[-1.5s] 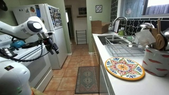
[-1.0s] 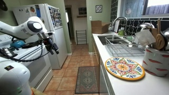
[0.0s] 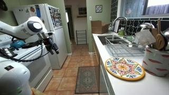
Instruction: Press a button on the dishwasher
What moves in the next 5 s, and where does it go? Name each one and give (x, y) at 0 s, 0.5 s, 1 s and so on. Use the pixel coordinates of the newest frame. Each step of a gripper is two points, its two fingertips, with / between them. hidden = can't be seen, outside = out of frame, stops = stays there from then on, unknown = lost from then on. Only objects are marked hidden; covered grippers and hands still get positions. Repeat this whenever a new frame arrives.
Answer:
gripper: (58, 54)/(53, 54) (58, 54)/(53, 54) (58, 54)/(53, 54) (58, 54)/(53, 54) (58, 54)/(53, 54) (58, 54)/(53, 54) (58, 54)/(53, 54) (62, 53)/(58, 54) (72, 57)/(67, 60) (82, 58)/(76, 62) (89, 61)/(83, 65)

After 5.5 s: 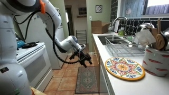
gripper: (92, 64)/(87, 67) (94, 66)/(92, 67) (94, 66)/(94, 66) (94, 66)/(94, 66) (95, 65)/(94, 65) (96, 66)/(96, 66) (98, 66)/(98, 66) (99, 66)/(99, 66) (100, 66)/(100, 66) (101, 66)/(101, 66) (102, 66)/(102, 66)

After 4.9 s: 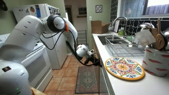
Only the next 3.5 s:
gripper: (102, 66)/(102, 66) (102, 66)/(102, 66) (102, 66)/(102, 66) (102, 66)/(102, 66) (101, 66)/(101, 66) (101, 66)/(101, 66) (96, 65)/(96, 65) (90, 60)/(88, 60)

